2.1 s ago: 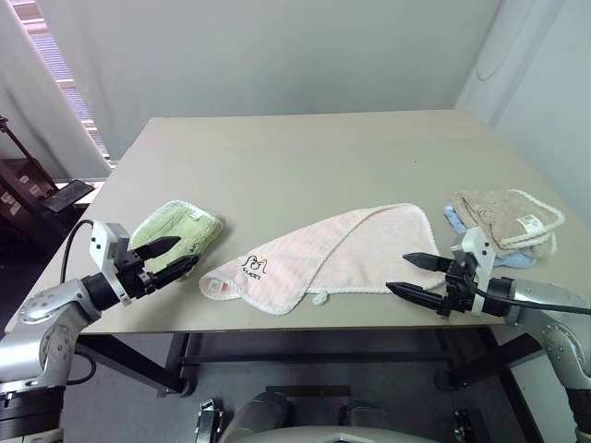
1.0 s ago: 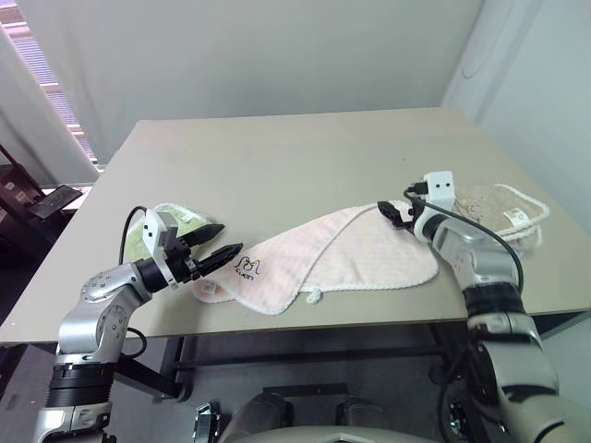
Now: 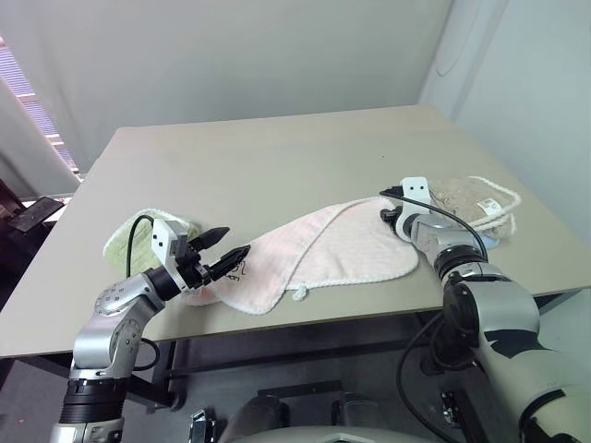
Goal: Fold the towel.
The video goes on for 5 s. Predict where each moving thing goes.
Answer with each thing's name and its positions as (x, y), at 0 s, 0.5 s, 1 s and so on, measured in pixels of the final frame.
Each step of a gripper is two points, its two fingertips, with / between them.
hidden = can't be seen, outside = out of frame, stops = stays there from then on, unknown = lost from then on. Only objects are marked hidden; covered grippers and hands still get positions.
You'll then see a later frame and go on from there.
left gripper: (230, 229)/(251, 246) (223, 231)/(243, 248) (222, 231)/(243, 248) (224, 229)/(244, 247) (226, 227)/(247, 246) (240, 223)/(259, 243) (240, 225)/(258, 244) (234, 232)/(254, 251) (233, 228)/(254, 249) (231, 239)/(249, 261) (230, 254)/(245, 279)
right gripper: (406, 205)/(381, 212) (398, 207)/(378, 216) (388, 208)/(366, 222) (390, 223)/(378, 233) (393, 242)/(391, 246) (394, 235)/(390, 239) (410, 207)/(403, 214) (398, 213)/(395, 223) (392, 214)/(393, 223) (381, 203)/(380, 208) (368, 187)/(365, 190)

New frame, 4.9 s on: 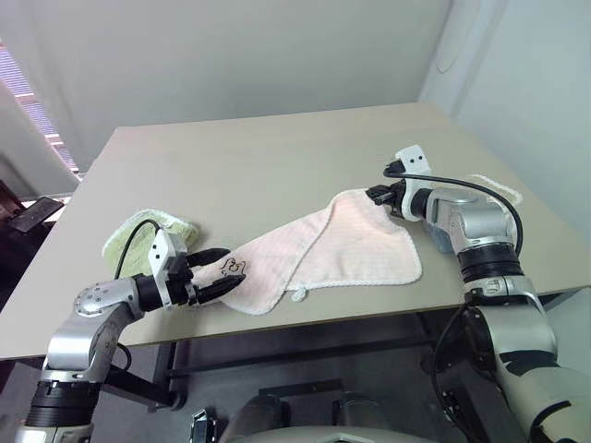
pink towel: (321, 253) (325, 249) (327, 249) (327, 252) (328, 252) (327, 252) (328, 249) (332, 247) (342, 247) stops
left gripper: (231, 251)/(246, 276) (229, 264)/(243, 289) (265, 284)/(275, 317) (276, 275)/(284, 310) (281, 275)/(293, 309) (265, 269)/(279, 305) (276, 250)/(298, 277) (274, 246)/(296, 273) (263, 261)/(285, 289) (265, 272)/(285, 300) (267, 282)/(285, 311)
right gripper: (368, 189)/(366, 192) (367, 179)/(364, 182) (368, 181)/(365, 184) (373, 190)/(370, 193) (374, 189)/(371, 192) (375, 188)/(372, 191) (371, 179)/(368, 182) (370, 169)/(367, 171) (375, 166)/(372, 168) (383, 166)/(381, 169) (386, 169)/(383, 171)

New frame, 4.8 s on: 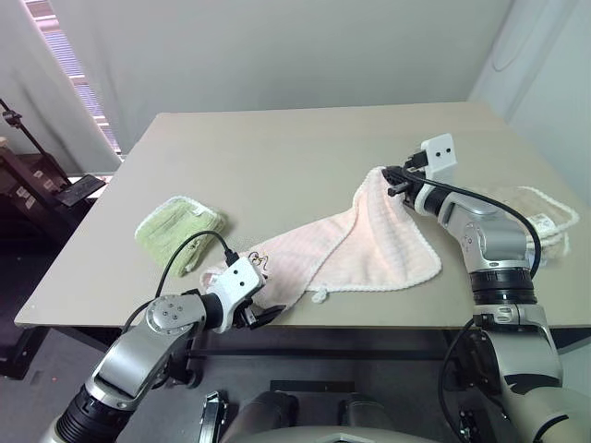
pink towel: (346, 248) (346, 248) (344, 245) (340, 241) (337, 236) (332, 224) (329, 209) (331, 171) (330, 190) (322, 237) (319, 257)
left gripper: (267, 278)/(285, 306) (266, 289)/(285, 319) (261, 284)/(275, 307) (254, 276)/(264, 289) (248, 268)/(252, 270) (241, 220)/(246, 222) (233, 168)/(236, 170) (226, 124)/(229, 126) (212, 166)/(216, 168) (197, 246)/(201, 249) (184, 280)/(188, 284)
right gripper: (385, 168)/(382, 171) (387, 170)/(384, 172) (387, 172)/(385, 175) (388, 175)/(385, 178) (389, 178)/(386, 181) (404, 163)/(401, 166) (422, 145)/(419, 148) (439, 117)/(436, 121) (436, 150)/(432, 154) (436, 224)/(432, 228) (447, 263)/(443, 266)

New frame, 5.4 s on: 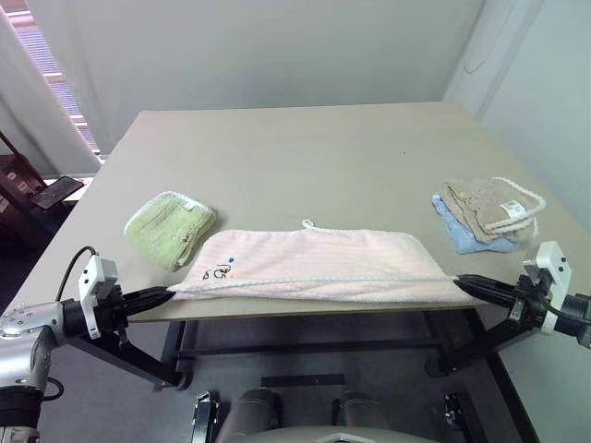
pink towel: (319, 267) (319, 252) (316, 250) (315, 250) (316, 250) (317, 250) (315, 250) (314, 249) (338, 250) (358, 251) (334, 251)
left gripper: (172, 290)/(175, 293) (185, 242)/(189, 245) (201, 229)/(208, 235) (197, 217)/(215, 230) (233, 219)/(251, 239) (257, 232)/(274, 254) (259, 234)/(276, 256) (255, 233)/(274, 254) (250, 232)/(269, 251) stops
right gripper: (457, 277)/(453, 281) (435, 224)/(432, 226) (420, 219)/(416, 223) (422, 211)/(408, 217) (439, 216)/(431, 207) (438, 269)/(433, 253) (435, 274)/(429, 261) (432, 265)/(426, 256) (464, 257)/(460, 253) (462, 238)/(457, 234) (376, 233)/(373, 230)

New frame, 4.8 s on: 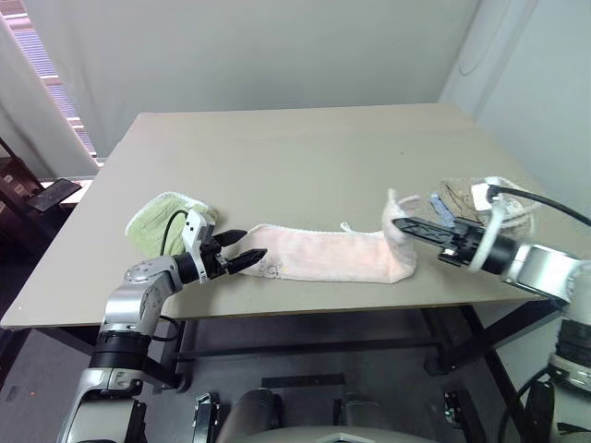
left gripper: (248, 232)/(268, 250) (246, 232)/(266, 250) (245, 228)/(265, 246) (305, 219)/(315, 228) (349, 235)/(351, 238) (358, 264)/(360, 268) (320, 230)/(337, 250) (266, 228)/(282, 242) (246, 272)/(239, 278) (260, 251)/(239, 269) (272, 259)/(261, 272)
right gripper: (395, 224)/(392, 221) (348, 246)/(345, 244) (330, 259)/(327, 257) (357, 232)/(355, 232) (380, 223)/(377, 226) (376, 242)/(373, 244) (374, 228)/(360, 236) (374, 209)/(353, 222) (361, 211)/(341, 222) (363, 205)/(341, 217) (369, 205)/(345, 214)

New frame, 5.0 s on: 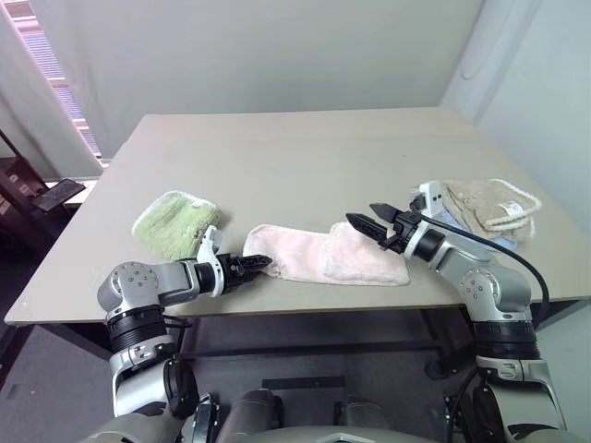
pink towel: (326, 255) (324, 254) (334, 253) (356, 250) (364, 250) (365, 251) (366, 251) (366, 251) (360, 256) stops
left gripper: (272, 259)/(261, 272) (262, 257)/(258, 262) (284, 247)/(281, 250) (352, 238)/(349, 241) (374, 261)/(374, 266) (370, 247)/(380, 262) (339, 186)/(344, 192) (352, 226)/(354, 229) (349, 253)/(350, 256) (319, 203)/(337, 213) (320, 245)/(301, 258)
right gripper: (369, 205)/(345, 214) (376, 205)/(352, 215) (388, 213)/(365, 226) (425, 224)/(398, 232) (448, 233)/(416, 238) (446, 227)/(418, 231) (414, 198)/(406, 202) (380, 220)/(378, 222) (370, 238)/(368, 240) (379, 209)/(362, 215) (380, 209)/(374, 199)

